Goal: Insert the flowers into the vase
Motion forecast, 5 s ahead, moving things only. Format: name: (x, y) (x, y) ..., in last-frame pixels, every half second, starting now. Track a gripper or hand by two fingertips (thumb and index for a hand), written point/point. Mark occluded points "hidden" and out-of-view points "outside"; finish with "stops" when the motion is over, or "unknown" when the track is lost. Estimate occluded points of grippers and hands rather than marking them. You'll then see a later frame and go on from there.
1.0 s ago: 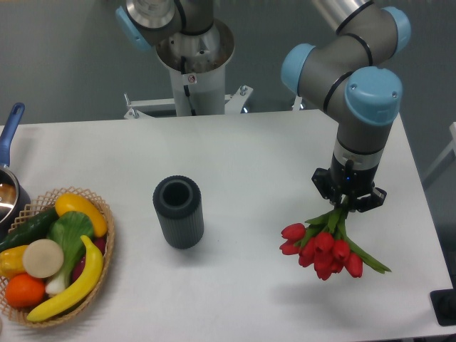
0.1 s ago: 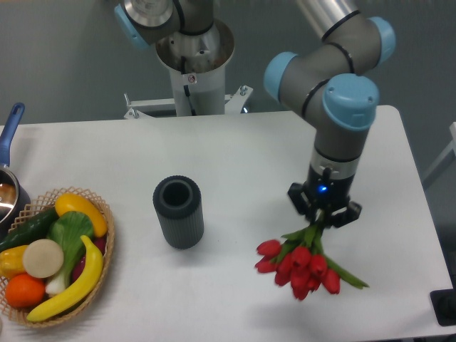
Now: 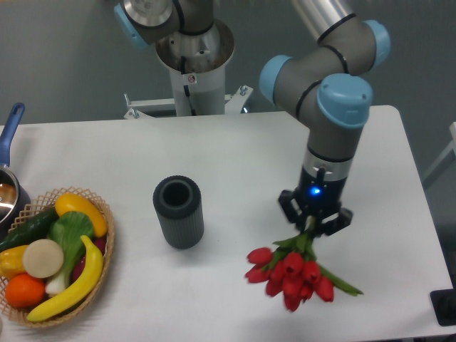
red tulip bouquet: (294, 270) (234, 252) (179, 168) (150, 108) (144, 103) (147, 107) (155, 113) (156, 126) (155, 145) (160, 165) (174, 177)
gripper: (309, 238)/(309, 238) (240, 252)/(240, 252) (177, 188)/(177, 188) (151, 137)/(151, 137) (145, 144)/(144, 142) (148, 147)/(146, 145) (157, 151)/(155, 149) (159, 156)/(157, 154) (161, 173)/(157, 169) (164, 191)/(157, 183) (182, 201)/(157, 172)

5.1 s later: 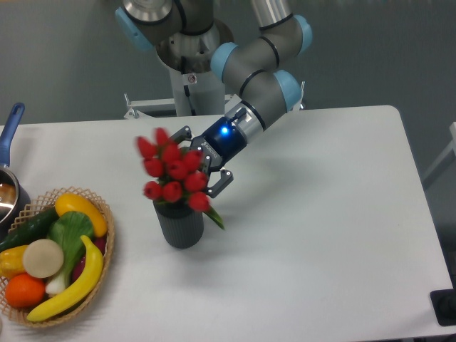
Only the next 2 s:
red tulip bouquet: (176, 179) (187, 181) (190, 182) (182, 194) (175, 207)
dark grey ribbed vase: (179, 212) (179, 212) (179, 212) (172, 223) (165, 236)
human hand: outside outside (154, 277)/(185, 270) (152, 268)/(188, 256) (150, 259)/(192, 239)
gripper: (184, 201)/(158, 171) (200, 198)/(171, 168) (224, 193)/(192, 166) (291, 188)/(253, 168) (328, 194)/(289, 180)

